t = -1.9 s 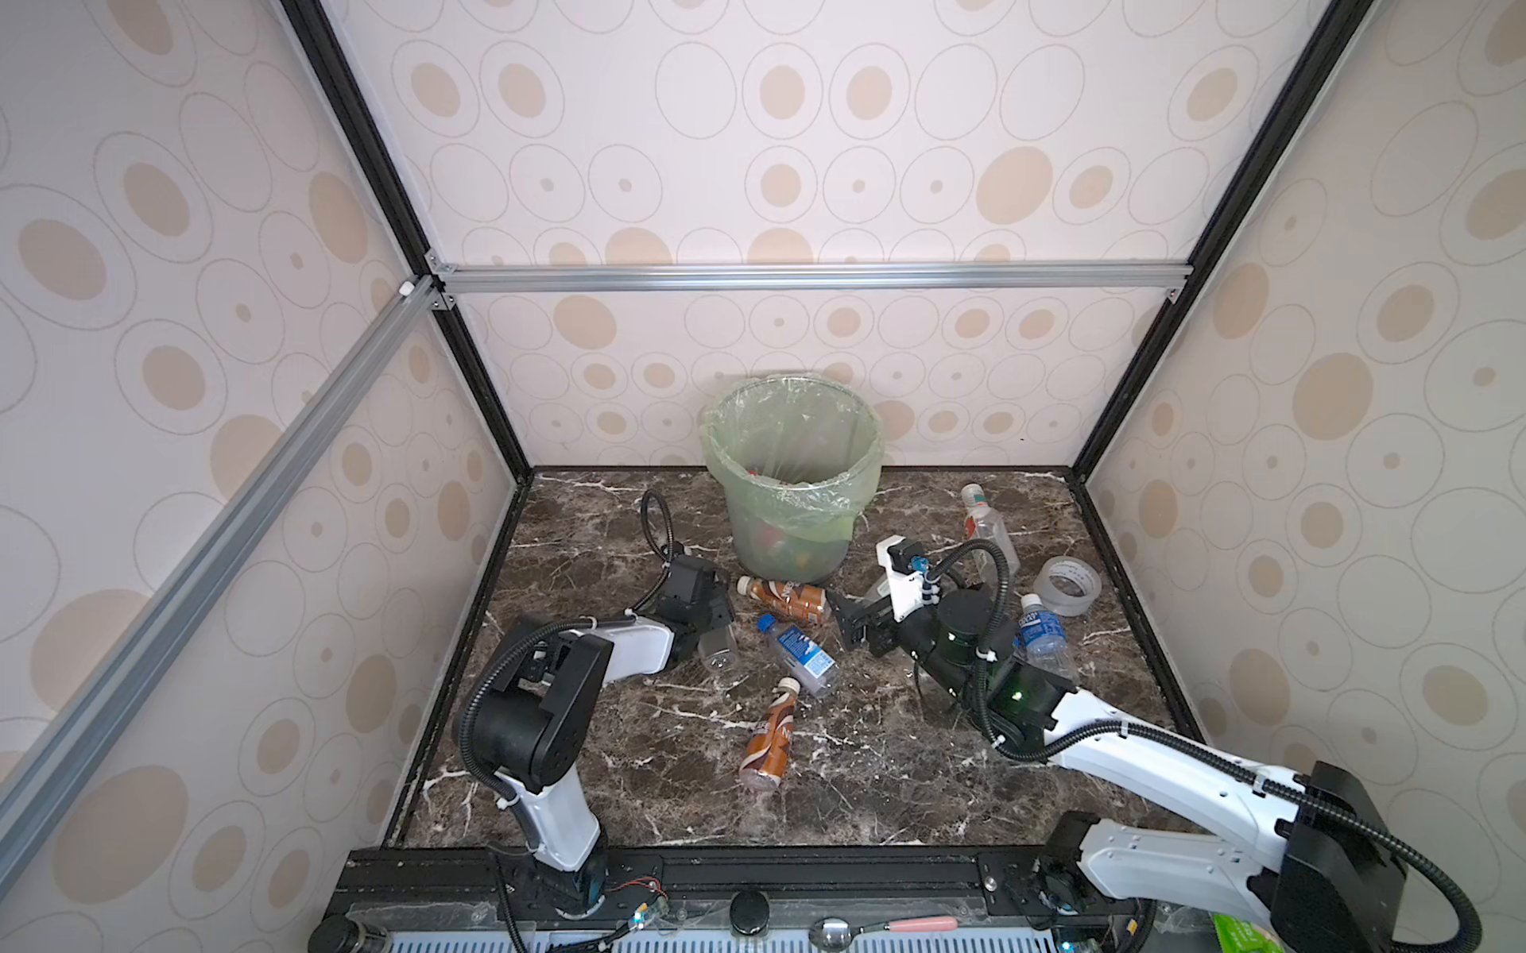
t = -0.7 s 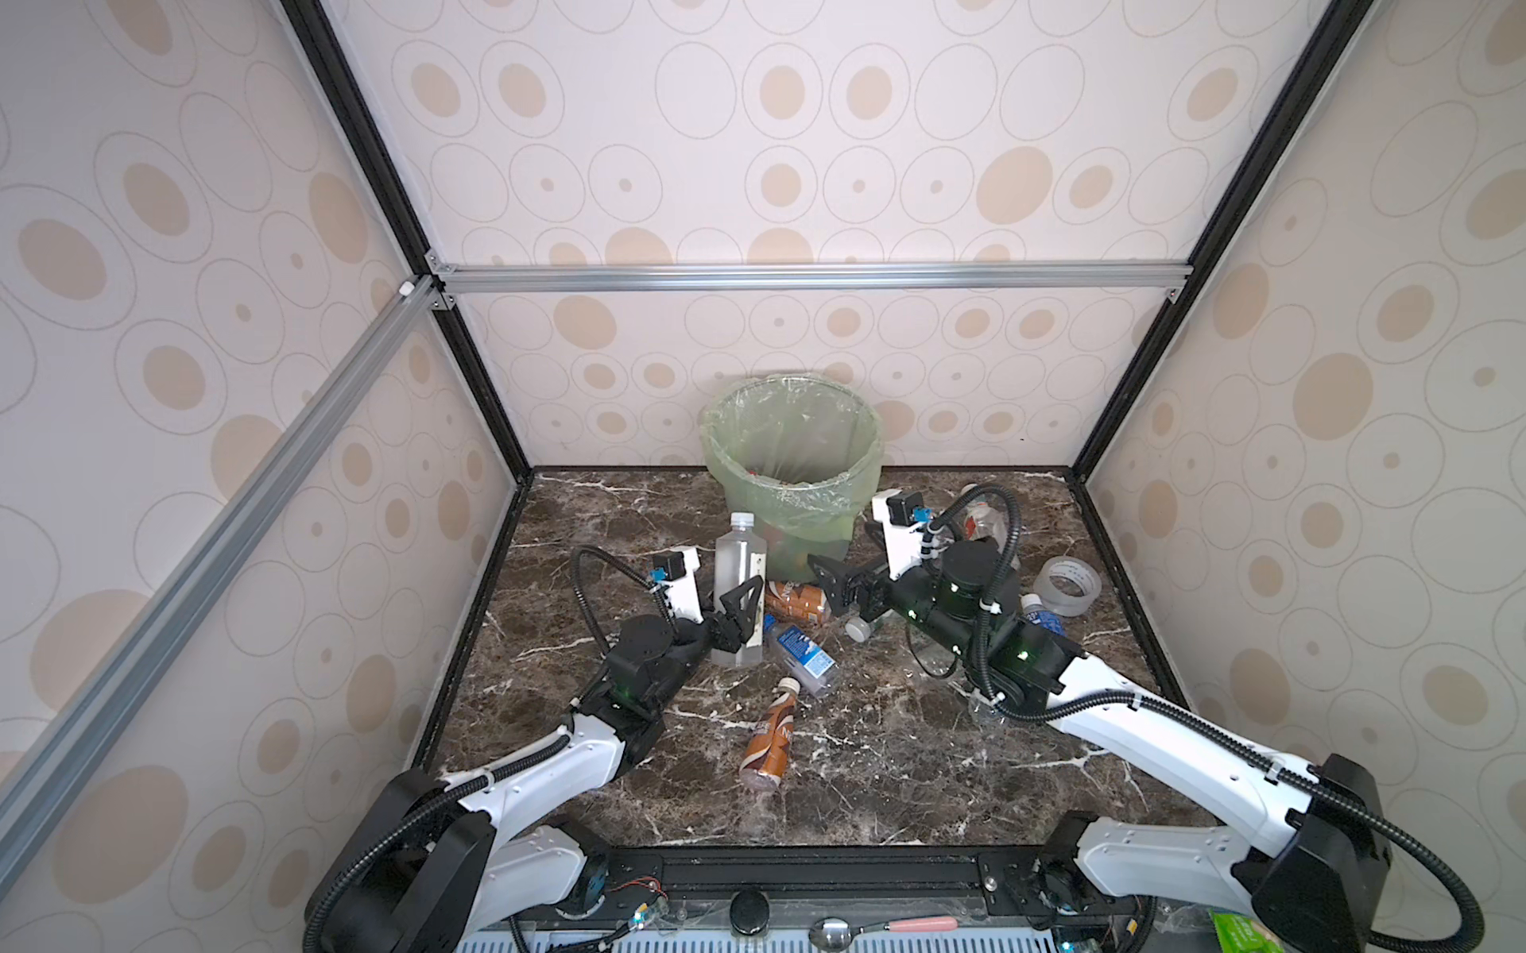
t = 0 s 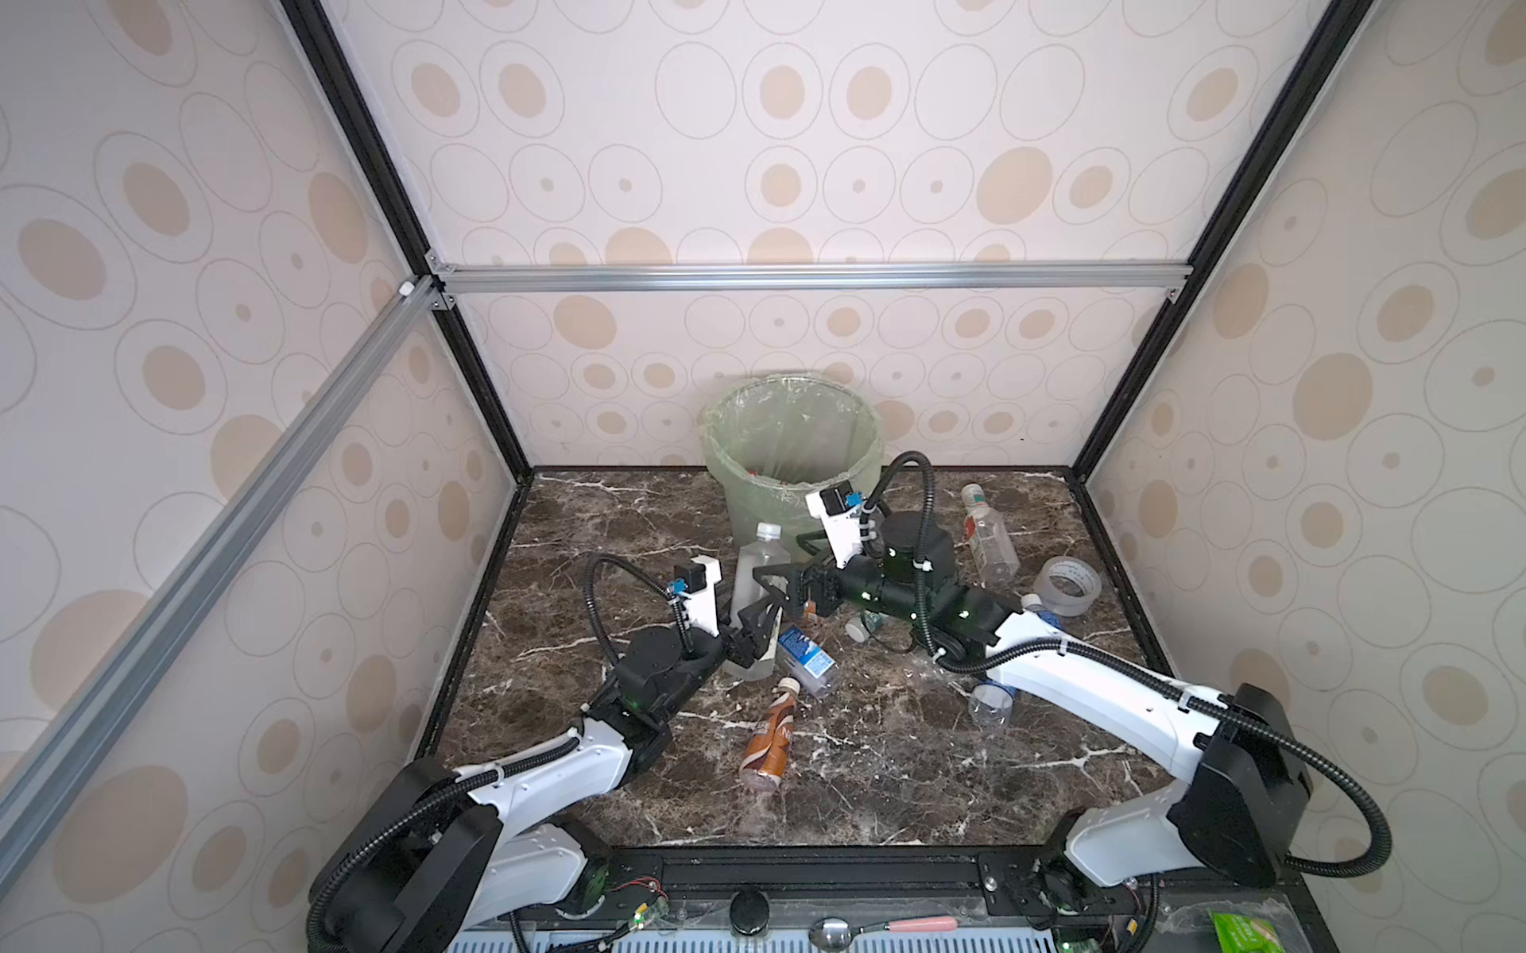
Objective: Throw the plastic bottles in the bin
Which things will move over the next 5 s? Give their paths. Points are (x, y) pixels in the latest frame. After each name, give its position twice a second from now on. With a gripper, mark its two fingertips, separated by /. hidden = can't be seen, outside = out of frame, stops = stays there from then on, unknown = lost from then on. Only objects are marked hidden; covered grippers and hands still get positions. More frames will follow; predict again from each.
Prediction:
clear square bottle with white cap: (758, 603) (730, 648) (703, 686) (683, 694) stops
brown bottle with white stripe: (770, 741) (782, 752) (792, 760) (793, 761) (799, 755) (797, 757) (796, 758) (798, 756) (801, 746) (809, 618) (874, 456)
robot's left gripper: (749, 583)/(782, 596) (754, 581)/(787, 597) (752, 578)/(786, 594) (747, 577)/(785, 592) (708, 589)/(759, 592) (681, 620)/(734, 608) (671, 623)/(716, 603) (667, 629)/(710, 607) (665, 632)/(707, 610) (668, 600)/(710, 578) (671, 504)/(726, 502)
robot's right gripper: (752, 570)/(793, 538) (748, 571)/(787, 540) (752, 565)/(794, 538) (755, 561)/(798, 535) (799, 554)/(848, 527) (809, 668)/(856, 636) (773, 755)/(811, 710) (757, 752)/(786, 719) (760, 740)/(781, 716) (771, 599)/(796, 580) (853, 419)/(887, 407)

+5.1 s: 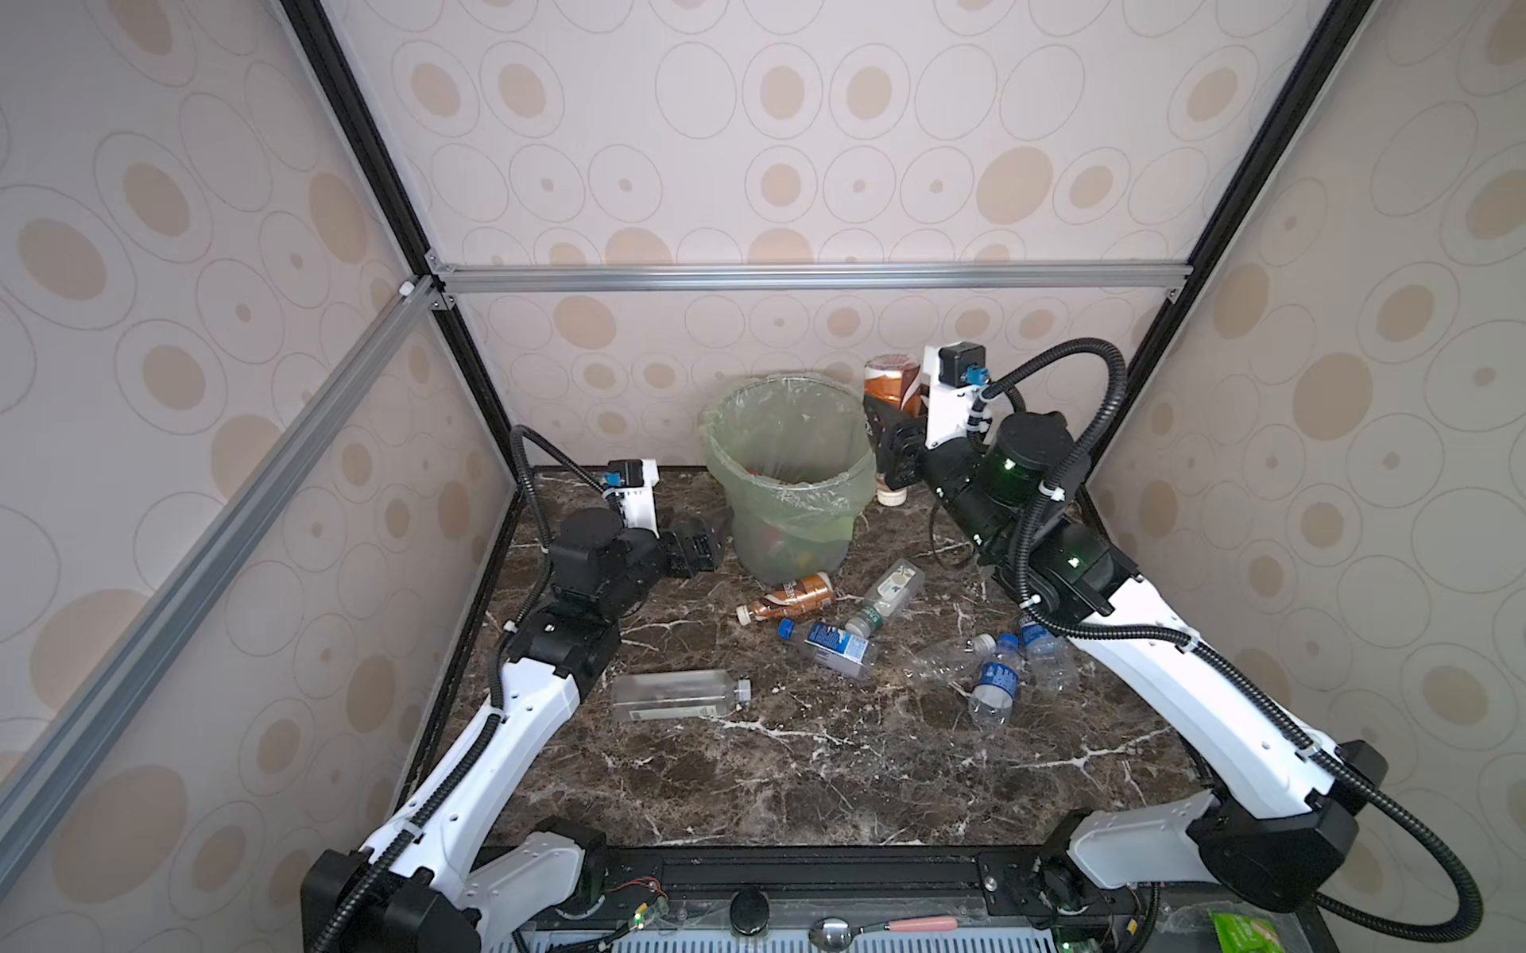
brown bottle with white stripe: (889, 424) (925, 317) (806, 472) hidden hidden hidden hidden hidden hidden hidden hidden
robot's left gripper: (674, 510)/(729, 511) (681, 522)/(734, 527) (680, 523)/(734, 528) (672, 537)/(727, 536) (654, 551)/(712, 546) (644, 620)/(704, 612) (636, 666)/(698, 659) (640, 693)/(702, 685) (645, 714)/(705, 703) (661, 688)/(718, 675) (660, 657)/(716, 646)
robot's right gripper: (869, 394)/(905, 383) (909, 283)/(951, 280) (790, 368)/(855, 358) (873, 382)/(944, 371) (938, 477)/(1006, 469) (925, 483)/(989, 476) (918, 490)/(980, 484) stops

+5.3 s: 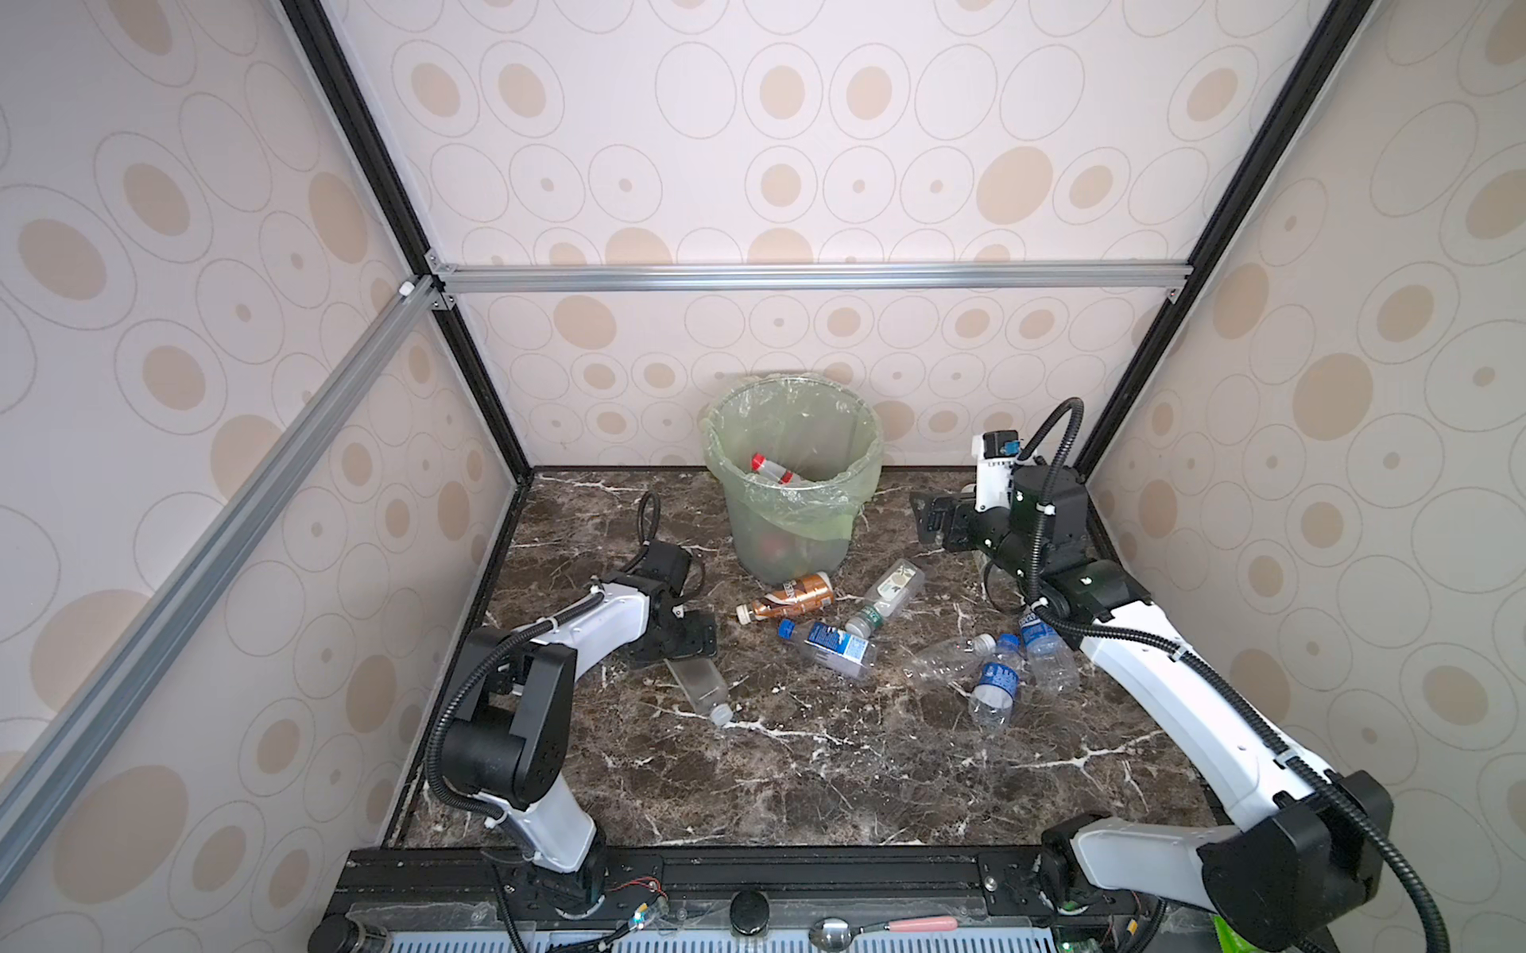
clear square bottle with white cap: (696, 674) (684, 652) (678, 559) (696, 458) (730, 417) (744, 418) (758, 419) (834, 394) (925, 323) (954, 298) (783, 451)
robot's left gripper: (657, 657)/(709, 649) (663, 645)/(695, 641) (656, 510)/(690, 503) (665, 419)/(697, 408) (704, 392)/(733, 380) (719, 391)/(749, 380) (712, 392)/(758, 374) (700, 394)/(756, 377) (717, 408)/(773, 400) (713, 423)/(768, 416) (705, 429)/(762, 422)
robot's right gripper: (914, 492)/(974, 486) (909, 494)/(968, 488) (883, 492)/(935, 484) (782, 482)/(825, 461) (732, 454)/(777, 428) (726, 456)/(762, 436) (737, 451)/(765, 437) (813, 437)/(843, 429) (987, 354)/(1032, 351) (888, 339)/(931, 335) (849, 389)/(910, 379)

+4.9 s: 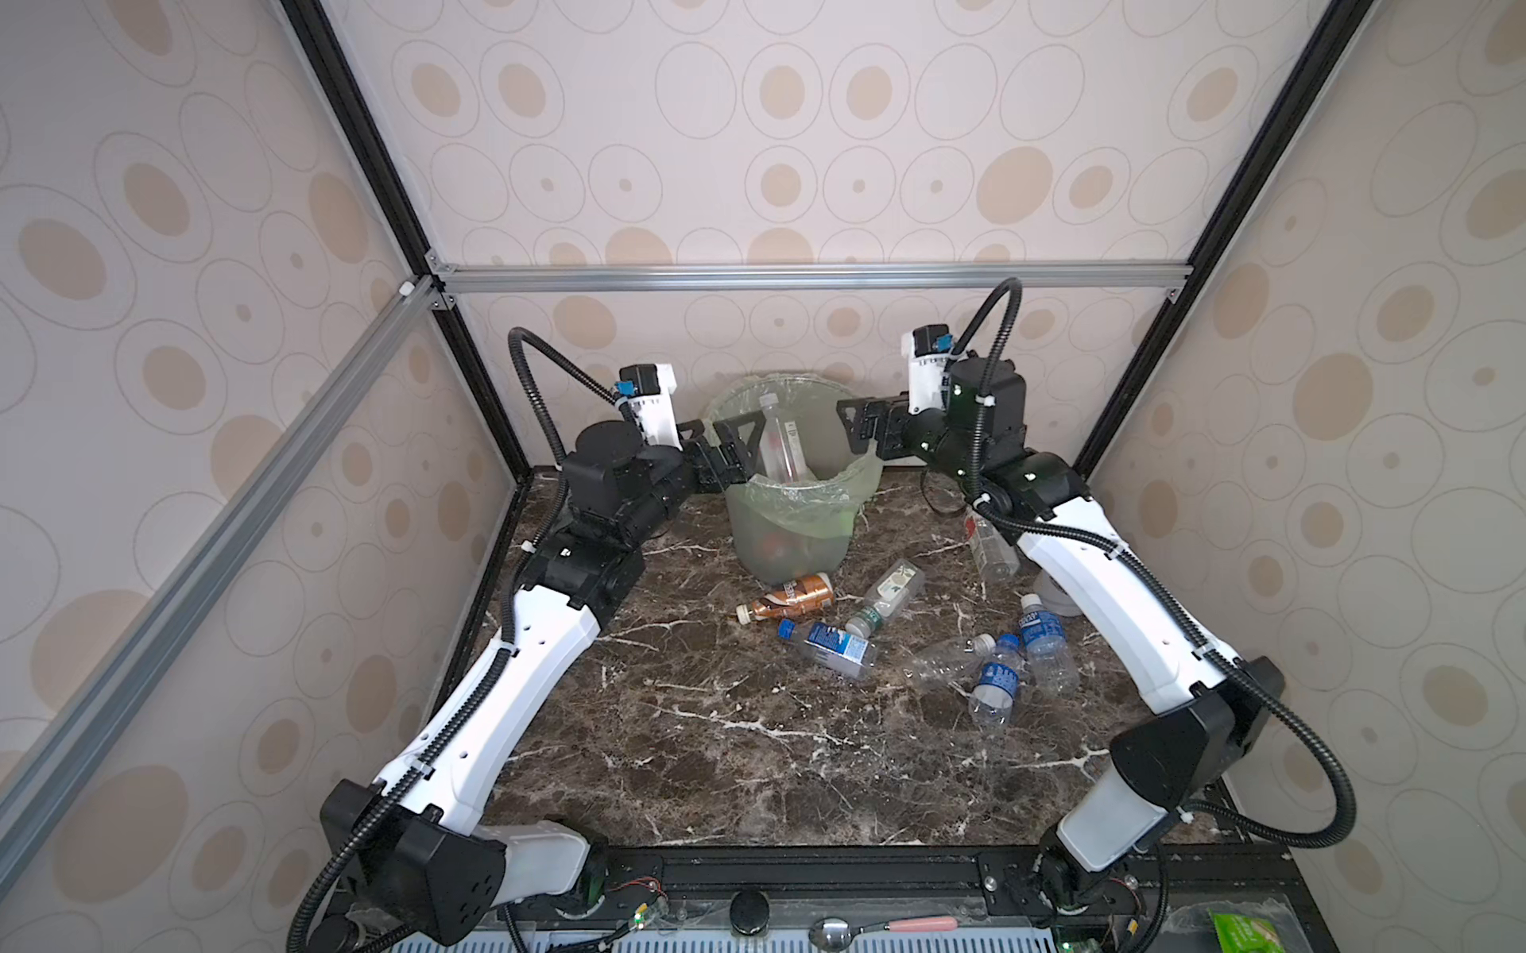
robot's left gripper: (704, 424)/(761, 417) (706, 440)/(763, 433) (707, 463)/(763, 456) (706, 553)/(759, 543) (715, 620)/(762, 602) (721, 630)/(764, 610) (719, 637)/(762, 617) (711, 636)/(754, 615) (720, 648)/(769, 633) (754, 662)/(809, 661) (766, 674)/(819, 677)
robot's right gripper: (838, 400)/(898, 392) (856, 390)/(919, 380) (875, 419)/(940, 407) (887, 487)/(948, 476) (868, 591)/(920, 581) (839, 642)/(888, 634) (817, 664)/(863, 652) (779, 676)/(824, 659) (859, 617)/(912, 610) (932, 587)/(990, 592) (934, 587)/(991, 593)

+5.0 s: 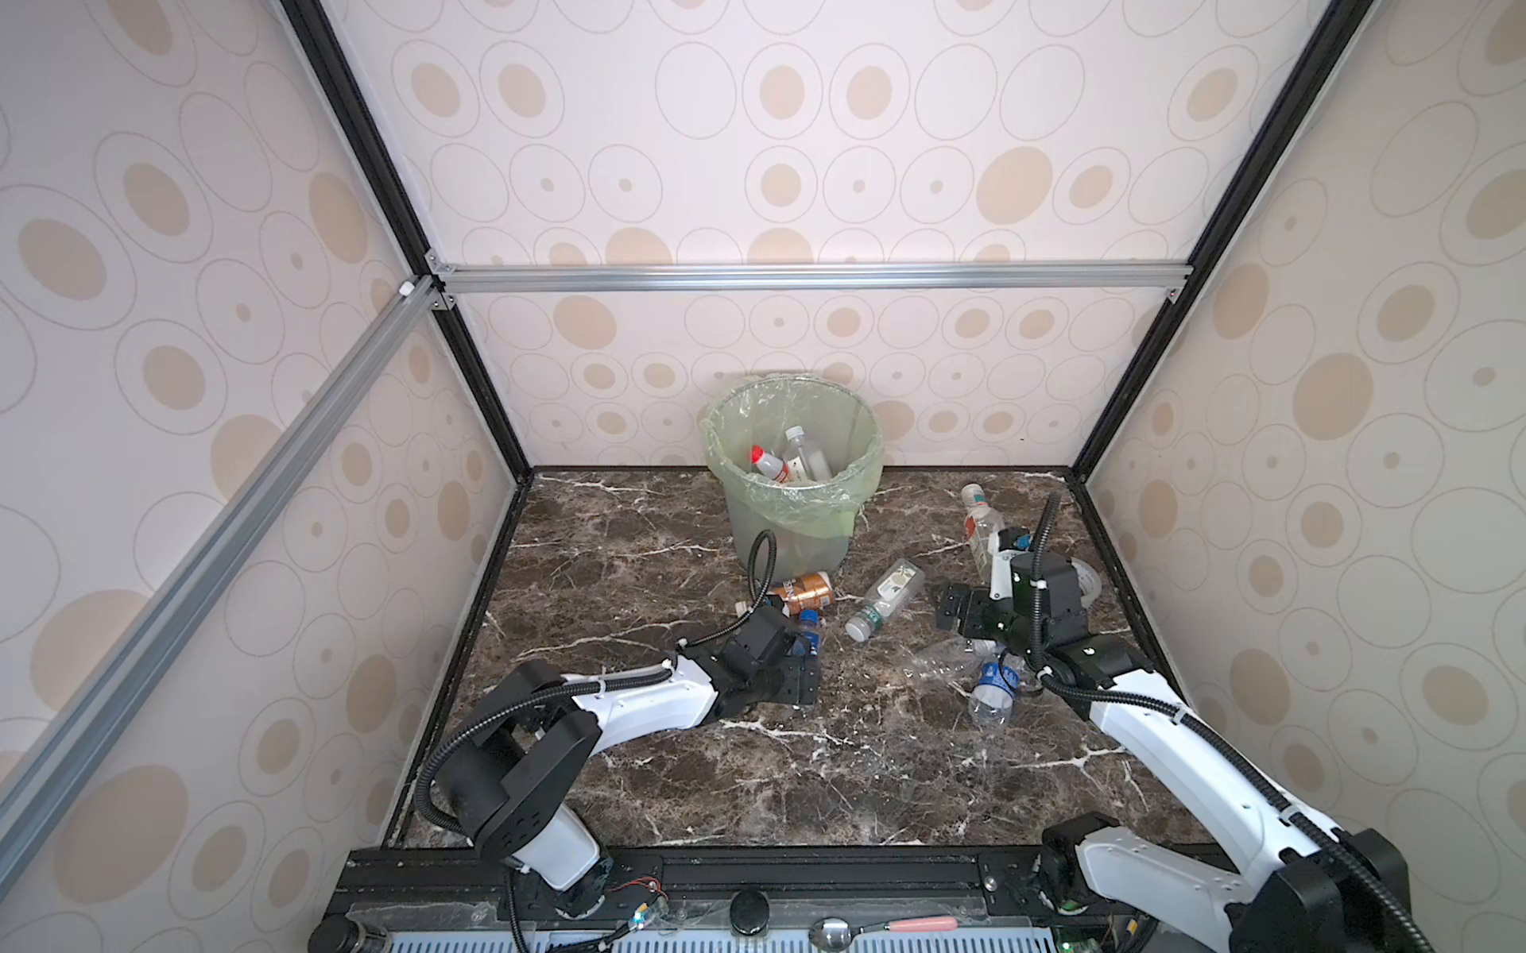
blue-capped bottle with blue label: (801, 660) (802, 655) (796, 639) (798, 593) (804, 573) (806, 570) (817, 554) (905, 442) (881, 429) (818, 462) (833, 458)
robot's left gripper: (766, 674)/(819, 677) (777, 679)/(816, 683) (781, 664)/(812, 667) (785, 614)/(817, 620) (789, 599)/(822, 605) (794, 599)/(827, 607) (783, 593)/(839, 606) (779, 537)/(845, 556) (748, 508)/(816, 523) (718, 513)/(786, 524) (718, 524)/(784, 533)
robot's right gripper: (934, 587)/(992, 593) (939, 584)/(995, 591) (921, 586)/(971, 595) (869, 565)/(910, 560) (809, 554)/(844, 548) (795, 553)/(818, 550) (806, 538)/(829, 534) (900, 417)/(935, 413) (1024, 257)/(1071, 264) (815, 386)/(874, 381) (849, 332)/(919, 329)

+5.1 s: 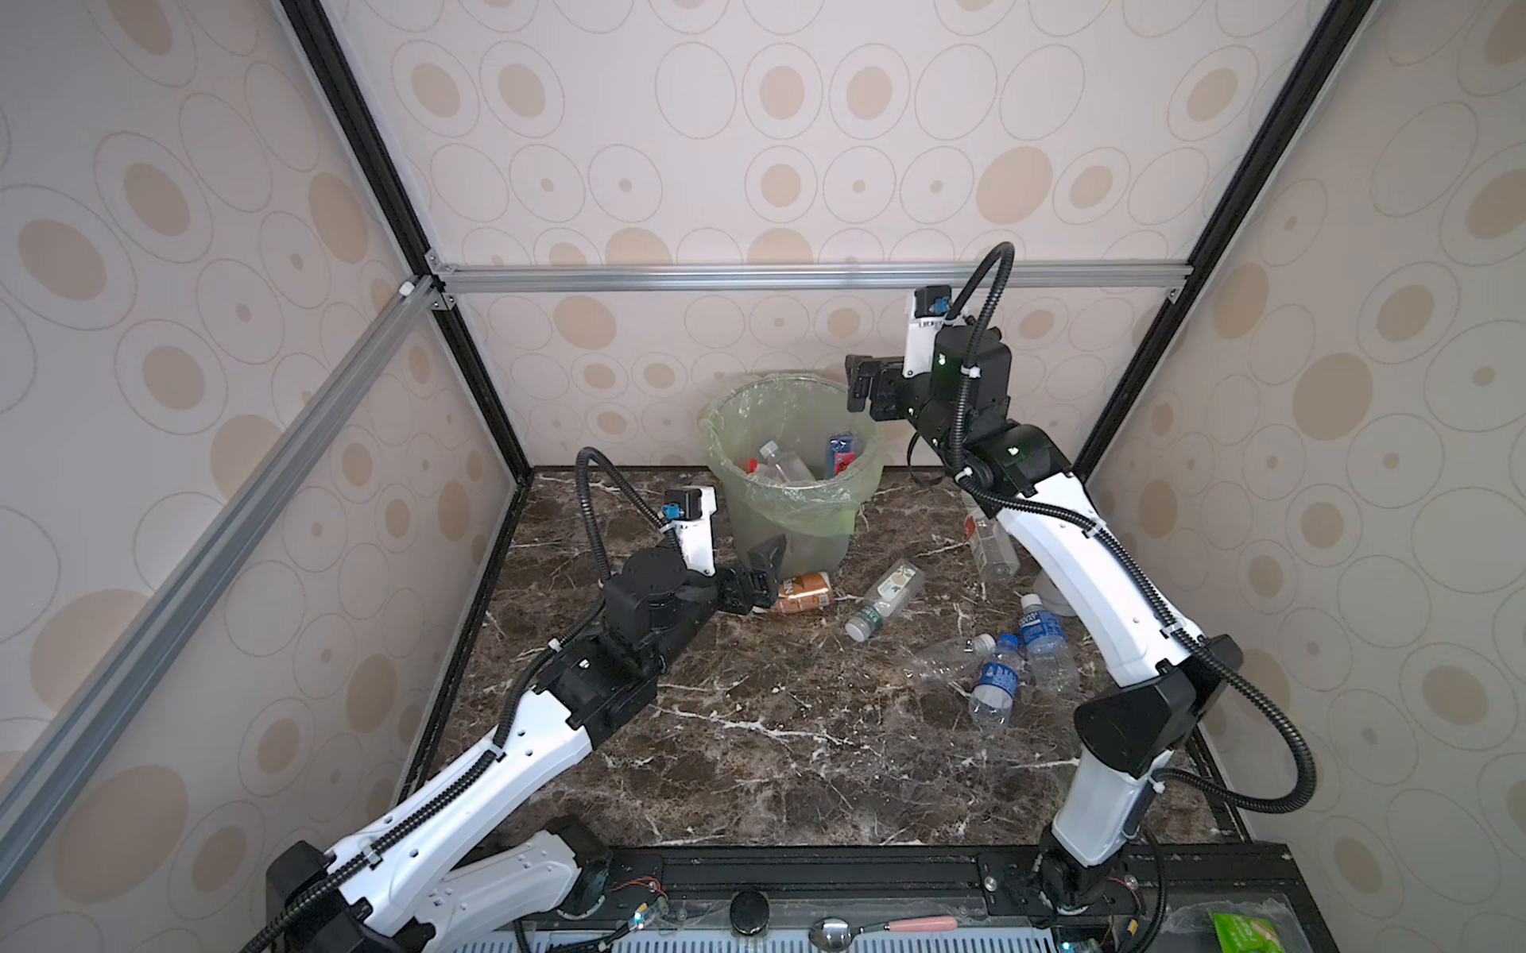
clear bottle with pale green label: (885, 600) (885, 600) (885, 600) (885, 600) (885, 600) (864, 616) (844, 631) (827, 639) stops
robot's left gripper: (716, 530)/(781, 538) (710, 588)/(766, 583) (729, 624)/(778, 614) (729, 625)/(777, 615) (730, 632)/(778, 621) (734, 636)/(781, 625) (734, 636)/(782, 625) (743, 644)/(794, 639) (771, 638)/(825, 654) (791, 656)/(826, 673) (806, 667)/(827, 678)
robot's right gripper: (849, 353)/(917, 348) (904, 449)/(972, 443) (895, 557)/(952, 558) (887, 549)/(938, 559) (873, 556)/(919, 564) (854, 587)/(898, 593) (832, 599)/(875, 602) (821, 600)/(865, 603) (877, 579)/(922, 589) (897, 584)/(941, 597) (897, 583)/(941, 598)

